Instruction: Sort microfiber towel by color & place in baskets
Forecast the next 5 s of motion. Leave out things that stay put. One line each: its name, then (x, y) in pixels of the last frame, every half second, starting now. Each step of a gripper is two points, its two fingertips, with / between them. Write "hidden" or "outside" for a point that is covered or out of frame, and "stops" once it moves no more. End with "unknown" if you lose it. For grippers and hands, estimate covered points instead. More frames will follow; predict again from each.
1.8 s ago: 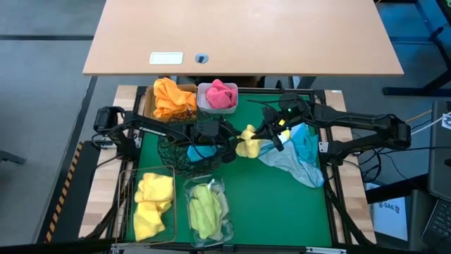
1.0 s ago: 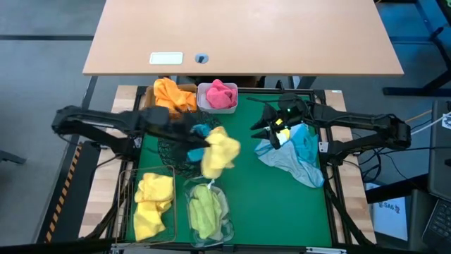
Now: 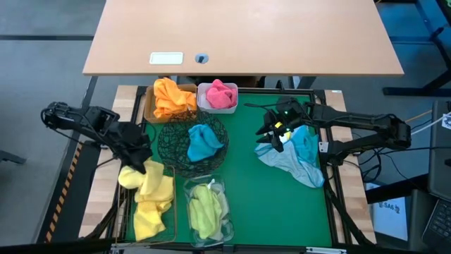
yellow towel: (143, 177) (144, 190) (147, 193) stops
light blue towel: (291, 159) (291, 159) (291, 159) (291, 159) (288, 159) (284, 158) (278, 157) (238, 136) (209, 126) (201, 131) (201, 137)
robot's left gripper: (144, 173)/(144, 173) (141, 186)/(145, 187) (159, 186)/(163, 187) (184, 157)/(187, 159) (185, 152)/(188, 156) (188, 153)/(190, 156) (194, 153)/(196, 159) (200, 147)/(202, 153) (189, 130)/(190, 136) (182, 122)/(183, 129) (190, 124)/(192, 130)
robot's right gripper: (257, 142)/(256, 135) (257, 142)/(256, 135) (263, 146)/(263, 140) (273, 158)/(273, 151) (279, 156)/(281, 149) (281, 155)/(281, 154) (264, 154)/(264, 154) (248, 130)/(247, 129) (213, 111)/(213, 110) (199, 129)/(199, 128) (201, 141)/(200, 135)

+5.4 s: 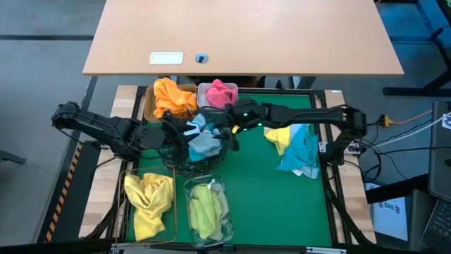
yellow towel with tag: (281, 132) (281, 132) (281, 132) (281, 132) (281, 132) (278, 135) (270, 137) (263, 139) (260, 141) (253, 147) (250, 148)
lime green towel: hidden hidden hidden hidden hidden (280, 144) (274, 145) (268, 145) stops
robot's left gripper: (196, 128)/(199, 134) (206, 132)/(209, 137) (202, 142)/(205, 147) (204, 144)/(206, 148) (204, 144)/(206, 149) (208, 145)/(210, 149) (211, 144)/(213, 149) (227, 140)/(228, 145) (235, 128)/(236, 135) (242, 127)/(244, 138) (247, 128)/(248, 137)
robot's right gripper: (212, 137)/(212, 128) (251, 136)/(250, 127) (268, 141)/(268, 133) (276, 134)/(279, 126) (279, 135)/(282, 129) (281, 135)/(281, 134) (271, 134)/(271, 133) (257, 126)/(257, 126) (254, 123)/(254, 123) (247, 132)/(247, 132) (242, 128)/(242, 128)

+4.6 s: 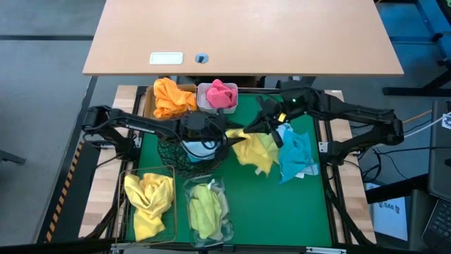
yellow towel with tag: (252, 149) (249, 147) (237, 147) (192, 159) (153, 183) (150, 190) (149, 194) (149, 195) (150, 197) (151, 199) (151, 201)
robot's left gripper: (244, 127)/(245, 138) (247, 129)/(248, 136) (240, 137)/(240, 137) (191, 147)/(191, 147) (160, 171)/(160, 171) (152, 190)/(152, 190) (146, 204)/(149, 207) (146, 209)/(150, 213) (151, 204)/(156, 207) (146, 207)/(150, 210) (150, 210)/(153, 215)
robot's right gripper: (245, 132)/(245, 132) (242, 128)/(242, 128) (244, 134)/(242, 128) (251, 141)/(248, 132) (259, 145)/(258, 137) (270, 146)/(270, 138) stops

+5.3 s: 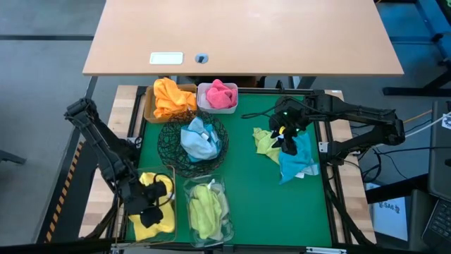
turquoise towel: (295, 155) (295, 155) (295, 155) (295, 157) (292, 157) (282, 152) (259, 143) (236, 134) (215, 133) (206, 141) (208, 145)
robot's left gripper: (156, 217)/(158, 222) (183, 206)/(185, 210) (198, 182)/(200, 186) (205, 167)/(207, 172) (209, 146)/(212, 152) (210, 138)/(213, 142) (210, 135)/(213, 140) (207, 141)/(209, 146) (189, 133)/(189, 139) (188, 133)/(188, 139) (195, 137)/(196, 143)
robot's right gripper: (272, 147)/(272, 139) (276, 147)/(276, 139) (290, 147)/(294, 139) (296, 151)/(299, 145) (293, 152)/(293, 152) (271, 138)/(271, 138) (248, 106)/(248, 106) (230, 86)/(230, 86) (206, 103)/(206, 103) (203, 122)/(203, 121) (208, 131)/(207, 128)

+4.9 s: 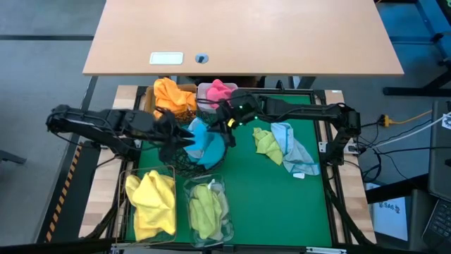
lime green towel: (268, 145) (268, 145) (268, 145) (268, 145) (269, 146) (267, 148) (261, 147) (257, 145) (256, 148) (254, 151) (251, 152)
robot's left gripper: (194, 136)/(194, 142) (199, 140)/(200, 146) (206, 145)/(207, 150) (207, 145)/(208, 151) (207, 145)/(208, 151) (207, 145)/(208, 151) (213, 141)/(214, 148) (219, 136)/(220, 143) (236, 139)/(237, 146) (243, 142)/(243, 149) (243, 145)/(243, 146)
robot's right gripper: (208, 130)/(207, 129) (217, 134)/(216, 124) (250, 143)/(250, 132) (264, 145)/(264, 135) (267, 152)/(268, 143) (266, 149)/(266, 149) (258, 147)/(258, 147) (253, 139)/(253, 138) (252, 147)/(252, 146) (249, 147)/(248, 146) (248, 147)/(248, 146)

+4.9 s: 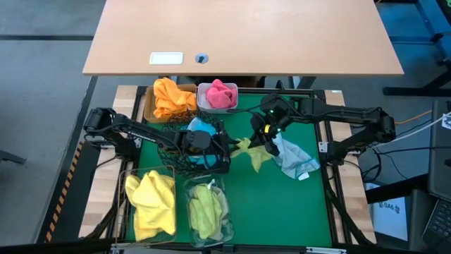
lime green towel: (254, 151) (239, 155) (210, 190) (210, 195) (210, 200) (210, 202) (210, 202) (209, 203) stops
robot's left gripper: (243, 144)/(243, 147) (240, 156)/(240, 157) (211, 180)/(211, 181) (205, 198)/(204, 199) (210, 201)/(209, 202) (212, 197)/(212, 203) (212, 198)/(212, 203) (208, 203)/(208, 208) (203, 208)/(204, 213) (198, 205)/(200, 209) (198, 203)/(201, 208)
robot's right gripper: (248, 147)/(248, 146) (247, 143)/(246, 136) (260, 142)/(261, 132) (263, 143)/(264, 134) (271, 146)/(273, 137) (282, 152)/(286, 144) (279, 156)/(283, 149) (282, 153)/(283, 151) stops

